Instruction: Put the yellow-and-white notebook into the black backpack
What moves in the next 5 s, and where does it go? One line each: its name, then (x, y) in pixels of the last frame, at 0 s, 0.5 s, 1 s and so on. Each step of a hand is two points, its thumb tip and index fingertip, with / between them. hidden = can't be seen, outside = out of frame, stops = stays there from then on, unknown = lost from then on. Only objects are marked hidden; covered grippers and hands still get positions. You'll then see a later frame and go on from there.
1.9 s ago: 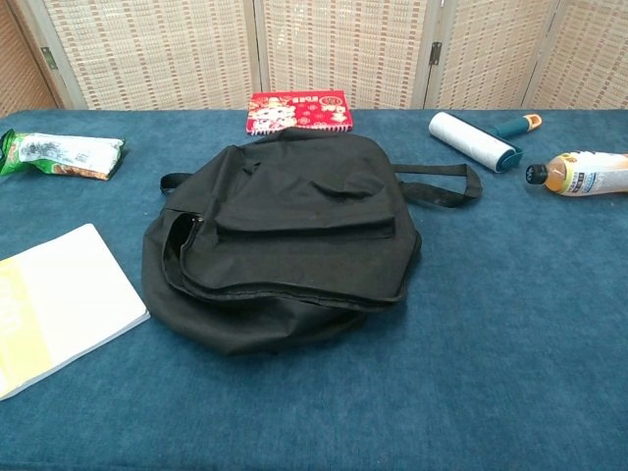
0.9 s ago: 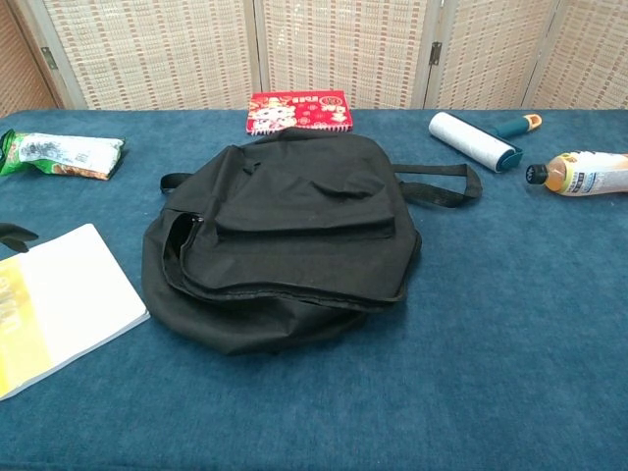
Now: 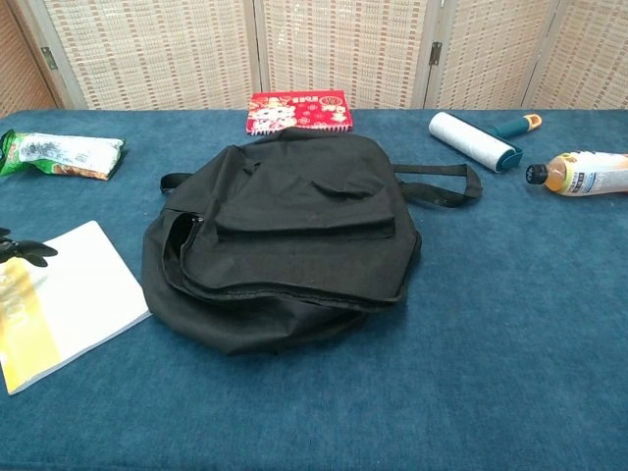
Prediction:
yellow-and-white notebook: (60, 300) (75, 295) (97, 287) (116, 279) (128, 272) (126, 268) (80, 259) (42, 238) (27, 210) stops
left robot hand: (0, 334)/(48, 265) (23, 330)/(62, 270) (48, 317)/(80, 268) (69, 297)/(93, 266) (81, 274)/(96, 261) (80, 271)/(87, 265) (31, 246)/(37, 233) outside outside outside outside
right robot hand: outside outside outside outside outside outside outside outside (514, 325)/(446, 220) (400, 306)/(352, 231) (362, 263)/(331, 224)

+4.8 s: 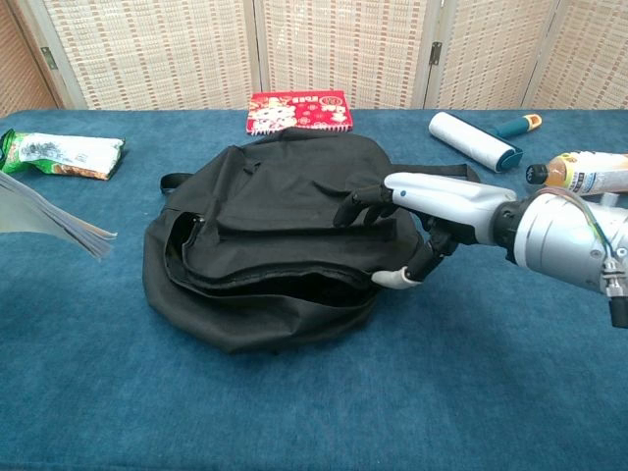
yellow-and-white notebook: (25, 208) (33, 202) (71, 183) (151, 179) (257, 197) (259, 249) (229, 179) (247, 249) (255, 229) (257, 215) (252, 208)
black backpack: (282, 238) (279, 240) (275, 221) (265, 201) (251, 186) (245, 184) (245, 184) (239, 185) stops
left robot hand: outside outside outside (58, 100)/(78, 87) (189, 143)/(196, 128) (216, 203)/(222, 198) (198, 143)/(203, 137) (240, 229)/(245, 221) (262, 232)/(268, 221) (270, 222)/(276, 209) (273, 217)/(278, 204)
right robot hand: (373, 278)/(336, 225) (344, 241)/(325, 222) (324, 140)/(305, 131) (292, 72)/(276, 66) (252, 37)/(238, 33) (242, 32)/(230, 29) (237, 34)/(226, 30) (233, 34)/(221, 31) (232, 41)/(219, 36) stops

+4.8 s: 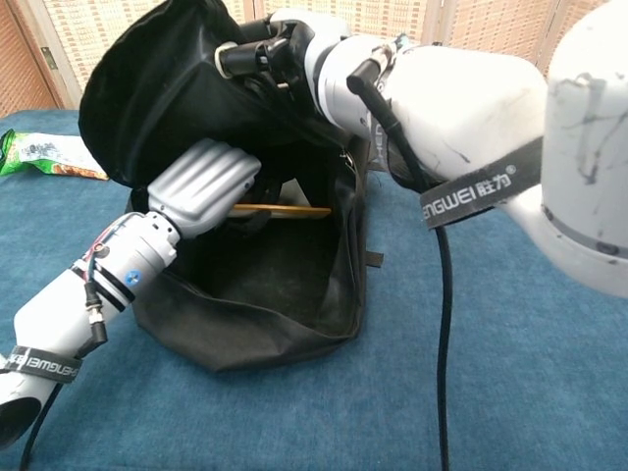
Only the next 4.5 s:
yellow-and-white notebook: (251, 206) (253, 211) (252, 224) (249, 233) (245, 234) (254, 252) (253, 254) (254, 256) hidden hidden
black backpack: (238, 185) (240, 186) (242, 189) (243, 190) (244, 192) (249, 197) (252, 203) (263, 247) (269, 250) (269, 250)
left robot hand: (268, 213)/(274, 200) (281, 224)/(286, 210) (272, 252)/(272, 225) (259, 270)/(258, 225) (224, 258)/(243, 175) (174, 250)/(201, 146) (72, 222)/(85, 142) outside outside outside
right robot hand: (230, 44)/(218, 38) (238, 46)/(227, 42) (244, 47)/(232, 43) (250, 48)/(238, 43) (257, 49)/(245, 45) (269, 58)/(257, 53) (277, 68)/(266, 62) (261, 142)/(267, 83) (378, 136)/(355, 50) outside

